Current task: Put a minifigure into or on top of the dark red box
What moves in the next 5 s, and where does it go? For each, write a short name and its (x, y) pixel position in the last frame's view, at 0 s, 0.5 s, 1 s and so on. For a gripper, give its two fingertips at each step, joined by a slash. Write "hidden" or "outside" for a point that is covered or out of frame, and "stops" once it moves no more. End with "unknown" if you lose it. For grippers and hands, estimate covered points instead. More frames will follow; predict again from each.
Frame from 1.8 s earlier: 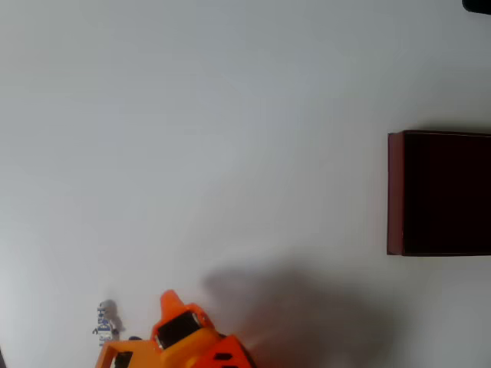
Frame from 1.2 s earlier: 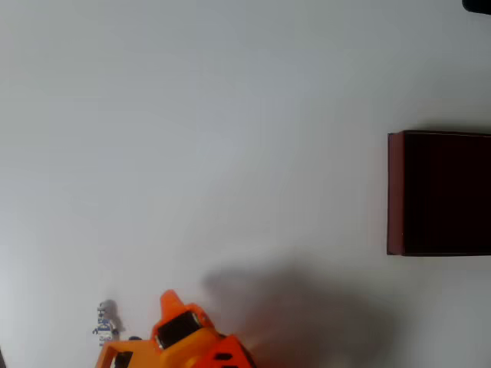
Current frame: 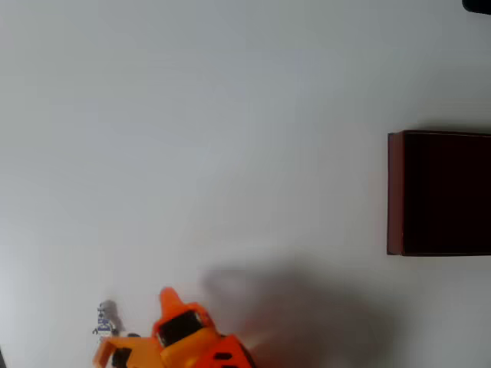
orange robot gripper: (167, 288)/(166, 293) (176, 306)/(170, 310) (156, 332)/(147, 333) (134, 347)/(125, 347) (121, 346)/(111, 345) (113, 342)/(101, 341) (114, 341)/(97, 341) (110, 341)/(91, 341) (117, 351)/(97, 351) (125, 359)/(101, 358) (133, 357)/(99, 352)

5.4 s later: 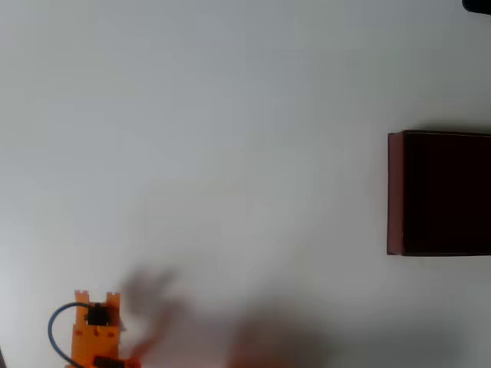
white and blue minifigure: hidden hidden (106, 323) (106, 316) hidden hidden hidden hidden hidden (191, 307) (300, 271)
orange robot gripper: (126, 354)/(97, 346) (121, 349)/(92, 342) (117, 338)/(90, 336) (117, 321)/(94, 327) (124, 318)/(103, 323) (123, 316)/(102, 319) (119, 318)/(99, 321) (114, 319)/(98, 322) (120, 320)/(108, 323) (197, 310)/(185, 316) (307, 276)/(294, 283)

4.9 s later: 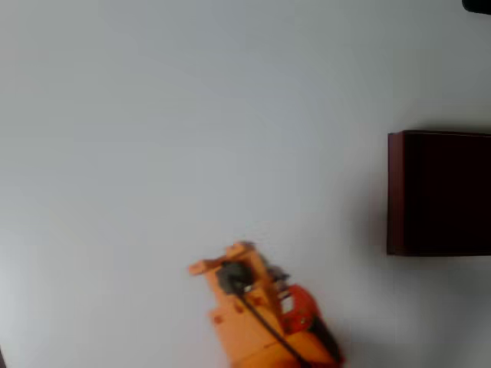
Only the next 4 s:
white and blue minifigure: (276, 282) (394, 225) (418, 221) (443, 217) (463, 214) stops
orange robot gripper: (283, 287)/(271, 294) (400, 232)/(389, 238) (410, 215)/(396, 224) (420, 199)/(403, 211) (404, 194)/(387, 207) (286, 236)/(279, 244) (210, 264)/(210, 269) (200, 272)/(199, 277) (189, 280)/(188, 284)

